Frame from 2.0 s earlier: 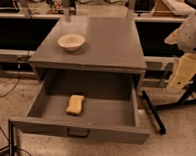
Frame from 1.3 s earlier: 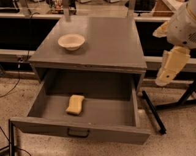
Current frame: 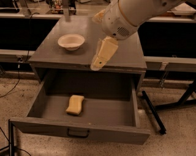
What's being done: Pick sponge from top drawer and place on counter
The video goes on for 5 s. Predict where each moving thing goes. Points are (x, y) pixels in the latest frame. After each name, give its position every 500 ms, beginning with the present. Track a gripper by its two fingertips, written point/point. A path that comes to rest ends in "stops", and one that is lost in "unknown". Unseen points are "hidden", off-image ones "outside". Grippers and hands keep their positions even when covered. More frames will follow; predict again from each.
robot gripper: (94, 68)/(93, 19) (85, 80)/(84, 39) (81, 87)/(81, 50) (79, 93)/(81, 58) (80, 100)/(82, 66) (81, 106)/(83, 73) (84, 111)/(85, 79) (78, 117)/(81, 85) (74, 119)/(78, 89) (73, 118)/(76, 92) (71, 116)/(74, 93)

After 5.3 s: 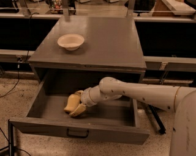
yellow sponge: (73, 104) (72, 104) (72, 104) (71, 101) (73, 96) (75, 89) (82, 77) (93, 64) (105, 54) (118, 46) (129, 44)
robot gripper: (70, 115)/(73, 94) (70, 114)/(73, 94) (70, 114)/(72, 94) (70, 113)/(70, 89) (73, 109)/(72, 84) (76, 102)/(74, 76) (82, 89)/(81, 65) (91, 76)/(93, 53) (101, 66)/(106, 45) (113, 56)/(119, 38) (123, 52)/(130, 37)

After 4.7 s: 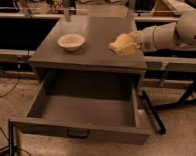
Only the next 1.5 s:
yellow sponge: (122, 44) (131, 46) (132, 53) (131, 59)
robot gripper: (116, 53)/(123, 36) (125, 53)/(132, 39) (126, 58)/(138, 41) (126, 60)/(142, 42)

